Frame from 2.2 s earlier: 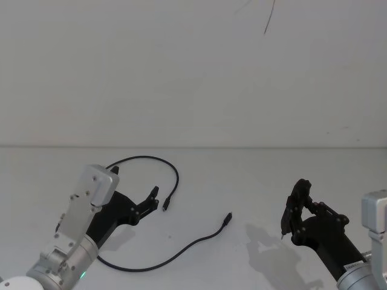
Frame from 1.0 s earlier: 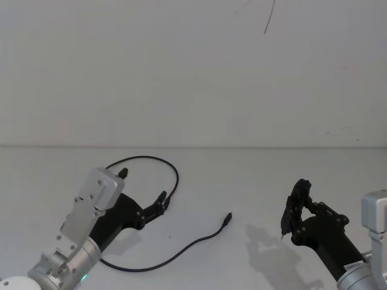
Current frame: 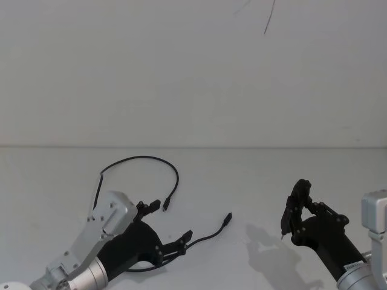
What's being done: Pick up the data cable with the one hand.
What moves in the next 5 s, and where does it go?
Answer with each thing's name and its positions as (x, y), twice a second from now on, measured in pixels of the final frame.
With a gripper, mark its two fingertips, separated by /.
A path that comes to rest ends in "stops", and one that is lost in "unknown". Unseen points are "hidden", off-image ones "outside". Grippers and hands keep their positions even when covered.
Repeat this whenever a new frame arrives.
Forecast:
robot's left gripper: (162, 203)/(191, 234) (164, 218)/(192, 246) (174, 221)/(201, 249) (186, 225)/(211, 256) (192, 230)/(217, 261) (194, 233)/(219, 262) (190, 228)/(215, 256) (192, 229)/(215, 254) (200, 234)/(212, 248) (204, 240)/(206, 242) (205, 233)/(207, 235)

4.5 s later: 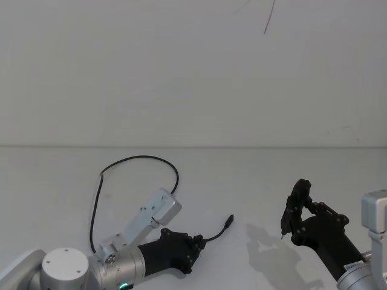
black tester pen: (294, 206) (294, 206) (294, 206) (294, 204) (293, 197) (288, 188) (284, 184) (279, 180) (269, 181) (266, 181) (262, 177)
robot's left gripper: (204, 240)/(206, 242) (205, 233)/(207, 235) (198, 228)/(200, 230) (191, 234)/(193, 237) (189, 236)/(191, 239) stops
robot's right gripper: (291, 200)/(302, 197) (291, 200)/(302, 197) (291, 200)/(302, 197) (291, 200)/(302, 197) (290, 189)/(301, 186) (284, 183)/(295, 180) (283, 179)/(293, 177) (278, 172)/(289, 170) (265, 174)/(276, 171) (263, 174)/(273, 171) (259, 170)/(270, 167)

